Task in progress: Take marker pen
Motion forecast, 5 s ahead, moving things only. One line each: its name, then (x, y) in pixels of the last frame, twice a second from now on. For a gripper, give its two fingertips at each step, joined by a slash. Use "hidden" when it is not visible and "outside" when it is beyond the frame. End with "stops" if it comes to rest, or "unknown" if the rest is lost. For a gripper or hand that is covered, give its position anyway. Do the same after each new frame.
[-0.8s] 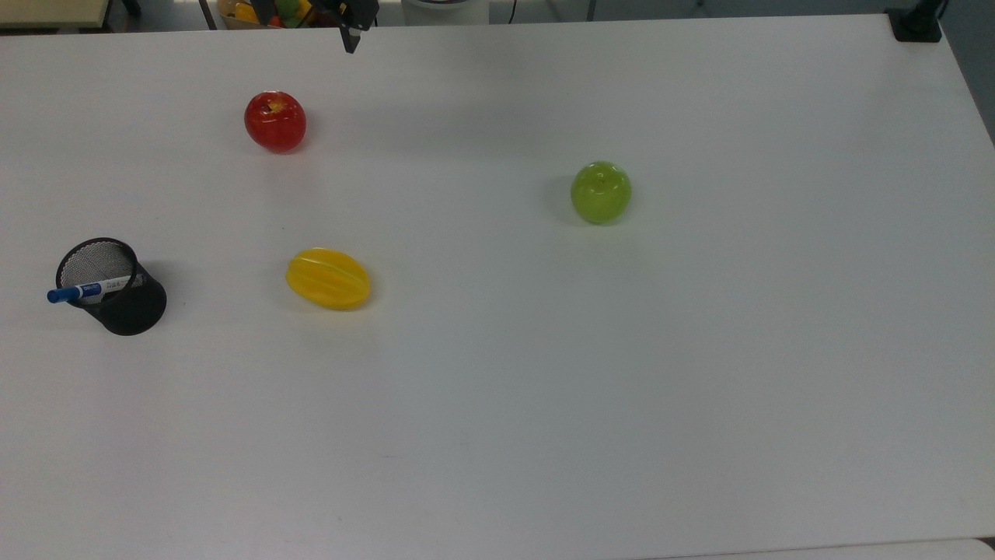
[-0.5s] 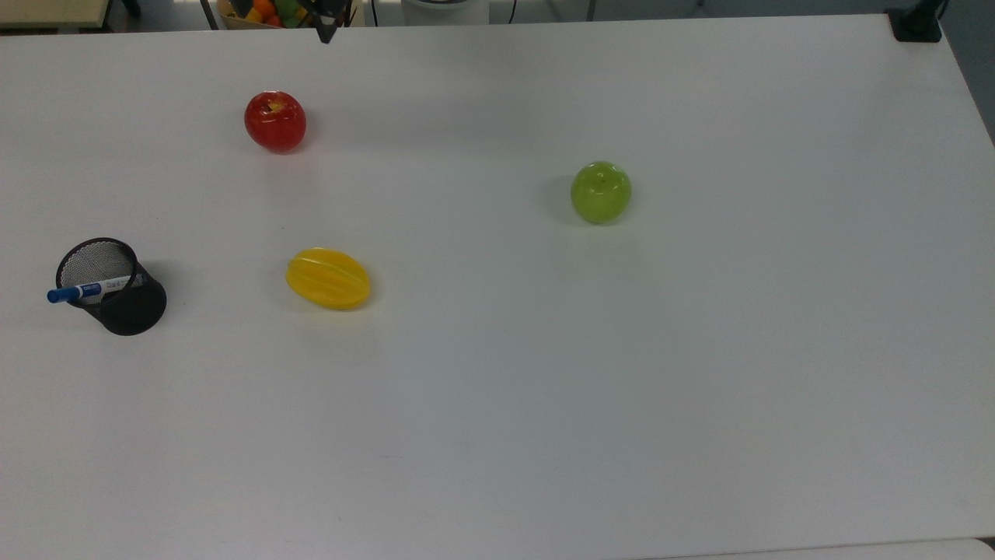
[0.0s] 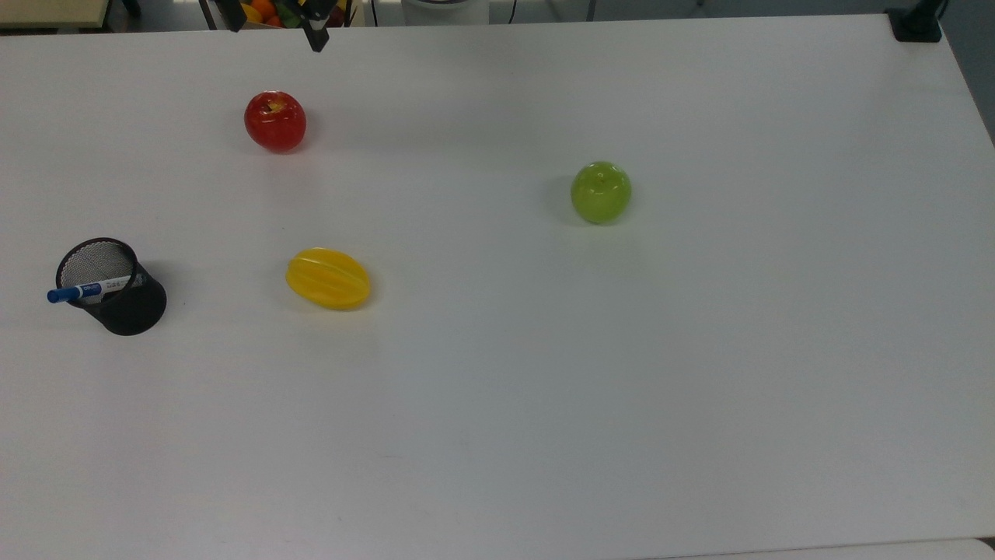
blue and white marker pen: (96, 288) (96, 288) (96, 288) (96, 288) (96, 288) (96, 288) (96, 287) (93, 286) (89, 284) (86, 282) (62, 276)
gripper: (246, 29)/(320, 46) (234, 75)/(309, 91) (221, 95)/(295, 112) (107, 135)/(172, 161) (37, 196)/(95, 228) (22, 239)/(76, 272) (19, 265)/(65, 294) (34, 279)/(63, 296) (38, 282)/(62, 297) (44, 287)/(56, 294) (26, 283)/(38, 290)

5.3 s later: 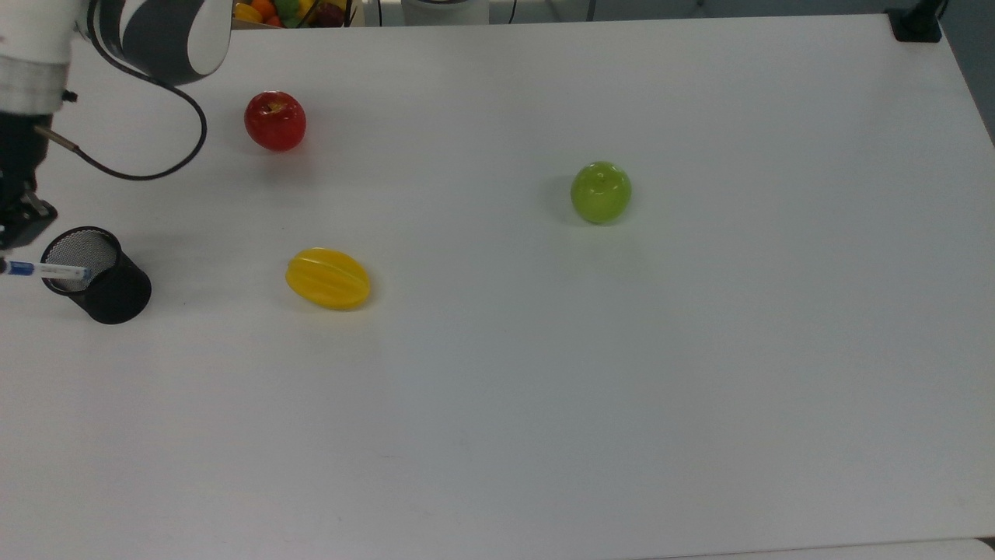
blue and white marker pen: (34, 269) (10, 240) (132, 207) (304, 145) (394, 124) (433, 140) (450, 163) (451, 172) stops
gripper: outside outside (76, 205)/(90, 211) (265, 168)/(280, 171) (376, 160)/(391, 160) (430, 179)/(443, 177) (449, 202)/(462, 200) (447, 207)/(463, 204) (438, 209)/(472, 203) (402, 185)/(472, 187) (344, 112)/(420, 126)

